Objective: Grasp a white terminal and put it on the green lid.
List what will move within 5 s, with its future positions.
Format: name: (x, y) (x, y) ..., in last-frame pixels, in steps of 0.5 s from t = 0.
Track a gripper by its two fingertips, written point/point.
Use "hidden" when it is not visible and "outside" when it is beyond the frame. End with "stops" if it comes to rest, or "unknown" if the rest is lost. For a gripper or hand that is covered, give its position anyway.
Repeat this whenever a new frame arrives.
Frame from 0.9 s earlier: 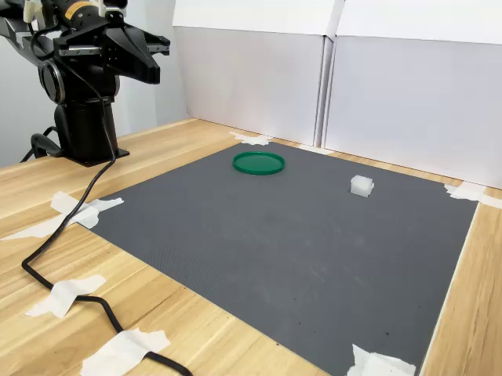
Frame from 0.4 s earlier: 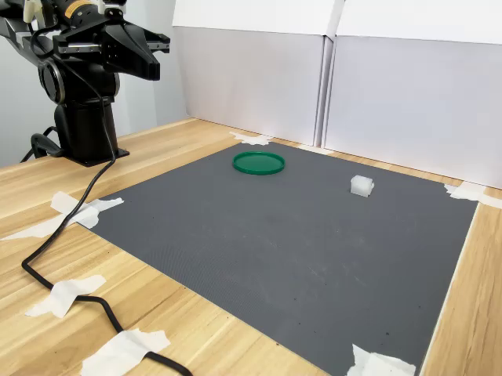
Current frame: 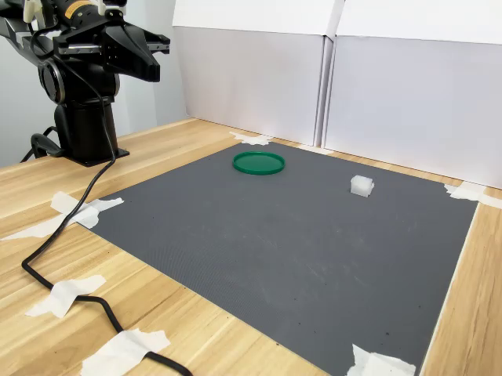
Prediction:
black robot gripper: (155, 74)/(158, 74) (155, 74)/(158, 74) (160, 67)/(164, 66) (166, 80)/(171, 79) (203, 93)/(210, 89) (258, 98)/(269, 88) (312, 114)/(325, 100) (352, 170)/(363, 153) (355, 192)/(366, 174) (350, 196)/(360, 179) (339, 175)/(344, 167)

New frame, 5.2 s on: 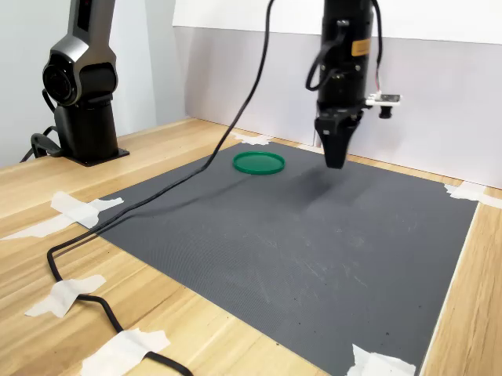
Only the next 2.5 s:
black robot gripper: (334, 167)/(338, 162) (252, 138)/(256, 135) (253, 152)/(258, 149) (258, 151)/(264, 144) (235, 106)/(242, 96) (197, 50)/(204, 43)

